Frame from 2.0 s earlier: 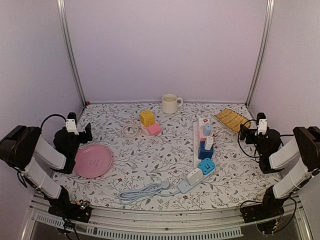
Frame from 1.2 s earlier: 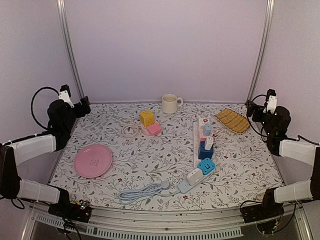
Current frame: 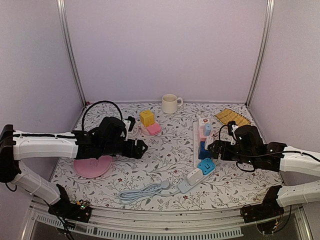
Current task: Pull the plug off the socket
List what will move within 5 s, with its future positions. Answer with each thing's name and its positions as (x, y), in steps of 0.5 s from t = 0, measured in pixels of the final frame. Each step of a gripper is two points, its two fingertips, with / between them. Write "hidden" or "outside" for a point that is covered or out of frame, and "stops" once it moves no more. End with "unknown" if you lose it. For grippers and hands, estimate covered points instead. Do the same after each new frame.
light blue power strip with adapters: (196, 177) (189, 179) (168, 186) stops
long white power strip: (202, 146) (202, 146) (202, 146) (202, 146) (202, 146) (202, 146) (202, 146) (197, 150) stops
small white charger plug: (209, 143) (209, 143) (209, 143) hidden (209, 143) hidden hidden hidden hidden (204, 150) (204, 150)
small light blue plug: (207, 130) (207, 130) (207, 130) hidden (207, 130) (207, 130) (206, 130) (201, 133) stops
dark blue cube adapter: (206, 151) (206, 151) hidden (206, 151) (206, 151) (206, 151) (206, 151) (203, 156) stops
pink cube adapter: (206, 136) (206, 136) (206, 136) hidden hidden (206, 136) (204, 136) (199, 140) stops
white cube adapter with picture: (204, 125) (204, 125) (204, 125) hidden (204, 125) (204, 125) (202, 125) (195, 128) (191, 130) stops
robot's left gripper: (130, 144)/(147, 148) (153, 160)/(171, 167) (139, 159)/(158, 164) (137, 159)/(156, 162) (147, 147)/(166, 149) (159, 146)/(175, 145) (172, 147)/(186, 144) (182, 152)/(192, 149) (186, 154)/(197, 151) stops
robot's right gripper: (208, 147)/(225, 149) (197, 170)/(214, 171) (157, 161)/(176, 160) (172, 139)/(192, 138) (202, 136)/(221, 137) (205, 142)/(217, 142) (204, 142)/(210, 142) (200, 150)/(206, 148) (198, 150)/(208, 148) (199, 149)/(208, 147) (203, 150)/(208, 149)

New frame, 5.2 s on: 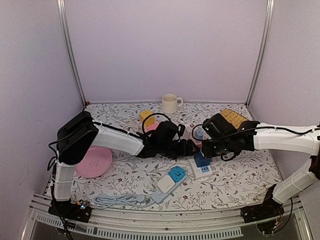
small white charger plug: (204, 150) (205, 149) (207, 146) (226, 136) (239, 147) (242, 156) stops
robot's left gripper: (186, 153)/(198, 150) (186, 153)/(199, 151) (186, 153)/(199, 151) (186, 153)/(199, 151) (180, 148)/(194, 147) (172, 146)/(186, 146) (168, 143)/(183, 143) (165, 145)/(180, 144) (163, 146)/(178, 145) (162, 147)/(177, 145) (169, 142)/(183, 139)
robot's right gripper: (203, 150)/(209, 149) (204, 151)/(209, 149) (205, 145)/(211, 144) (226, 136)/(232, 136) (239, 145)/(243, 147) (238, 145)/(248, 153) (244, 135)/(257, 144) (226, 125)/(242, 129) (201, 131)/(215, 130) (195, 134)/(204, 132) (196, 135)/(201, 134)

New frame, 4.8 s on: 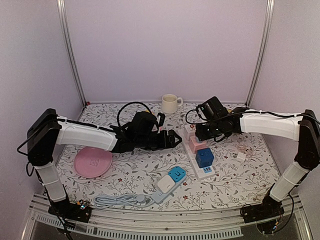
long white power strip: (197, 154) (194, 158) (193, 160) (193, 160) (193, 160) (195, 162) stops
small light blue plug: (200, 136) (196, 140) (195, 142) (195, 143) (195, 143) (197, 143) (198, 135) (220, 135) (223, 144) stops
dark blue cube adapter: (205, 158) (202, 163) (202, 165) (202, 166) (202, 166) (205, 167) stops
pink cube adapter: (198, 143) (194, 148) (194, 151) (194, 151) (194, 151) (196, 152) stops
white cube adapter with picture: (191, 131) (188, 135) (187, 138) stops
robot's left gripper: (167, 143)/(181, 140) (172, 145)/(185, 142) (172, 151)/(186, 148) (173, 150)/(187, 146) (175, 149)/(189, 146) (177, 150)/(190, 146) (177, 150)/(190, 147) (175, 147)/(189, 145) (165, 142)/(180, 140) (158, 145)/(173, 144) (159, 144)/(174, 142)
robot's right gripper: (196, 135)/(201, 133) (193, 139)/(198, 138) (192, 142)/(198, 140) (192, 142)/(198, 140) (192, 142)/(198, 140) (194, 142)/(200, 140) (195, 134)/(200, 132) (221, 133)/(226, 133) (222, 139)/(226, 140) (222, 138)/(230, 142) (220, 137)/(232, 140)

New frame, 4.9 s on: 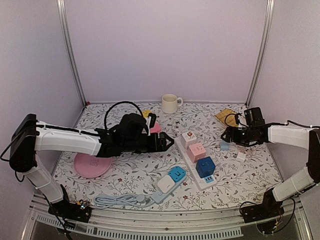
dark blue cube adapter: (206, 167) (206, 167) (206, 167) (206, 167) (206, 167) (206, 167) (206, 167) (205, 166) (207, 162) (218, 151) (226, 160)
robot's left gripper: (159, 144)/(174, 142) (163, 148)/(177, 146) (172, 149)/(187, 146) (181, 149)/(195, 146) (181, 153)/(195, 150) (183, 153)/(198, 150) (183, 153)/(197, 150) (182, 153)/(196, 149) (182, 153)/(196, 150) (182, 152)/(196, 149) (179, 151)/(194, 149)
robot's right gripper: (221, 137)/(233, 140) (209, 147)/(225, 146) (203, 160)/(221, 156) (198, 167)/(215, 161) (199, 168)/(212, 163) (198, 168)/(212, 163) (198, 167)/(211, 163) (200, 164)/(212, 160) (200, 162)/(212, 158) (217, 149)/(229, 149) (225, 156)/(233, 160)

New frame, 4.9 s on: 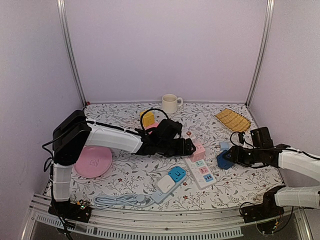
long white power strip: (195, 161) (195, 161) (195, 161) (195, 161) (195, 161) (195, 161) (193, 163) (190, 165) stops
dark blue cube adapter: (226, 160) (228, 162) (233, 165) stops
pink cube adapter: (196, 151) (196, 151) (196, 151) (196, 151) (196, 151) (196, 151) (193, 152) (190, 154) (190, 154) (191, 149) (205, 133)
white cube adapter with picture: (188, 139) (188, 139) (188, 139) (188, 139) (188, 139) (188, 139) (186, 140) (183, 142) stops
robot's left gripper: (180, 151)/(194, 149) (176, 151)/(192, 149) (175, 151)/(190, 150) (172, 152)/(188, 151) (164, 149)/(179, 146) (163, 148)/(178, 145) (169, 139)/(183, 135) (169, 142)/(182, 138) stops
robot's right gripper: (224, 156)/(232, 159) (228, 153)/(238, 161) (236, 147)/(248, 157) (235, 136)/(248, 144) (206, 143)/(222, 143) (188, 153)/(203, 147) (188, 152)/(200, 148) (184, 156)/(196, 152) (185, 156)/(196, 151) (185, 150)/(197, 145) (203, 129)/(213, 129)

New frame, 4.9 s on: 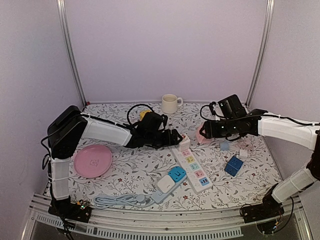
pink cube adapter: (205, 134) (209, 127) (210, 132) (215, 133) (218, 133) stops
robot's left gripper: (168, 142)/(181, 139) (162, 138)/(177, 136) (154, 146)/(170, 144) (154, 146)/(169, 144) (154, 146)/(169, 144) (151, 149)/(166, 146) (151, 146)/(164, 141) (156, 145)/(169, 141) (161, 144)/(169, 141) (169, 141)/(169, 141) (170, 142)/(170, 142)
robot's right gripper: (200, 132)/(211, 132) (207, 124)/(215, 127) (208, 129)/(215, 133) (213, 128)/(225, 133) (217, 126)/(231, 130) (195, 136)/(211, 135) (176, 141)/(192, 137) (177, 144)/(187, 140) stops

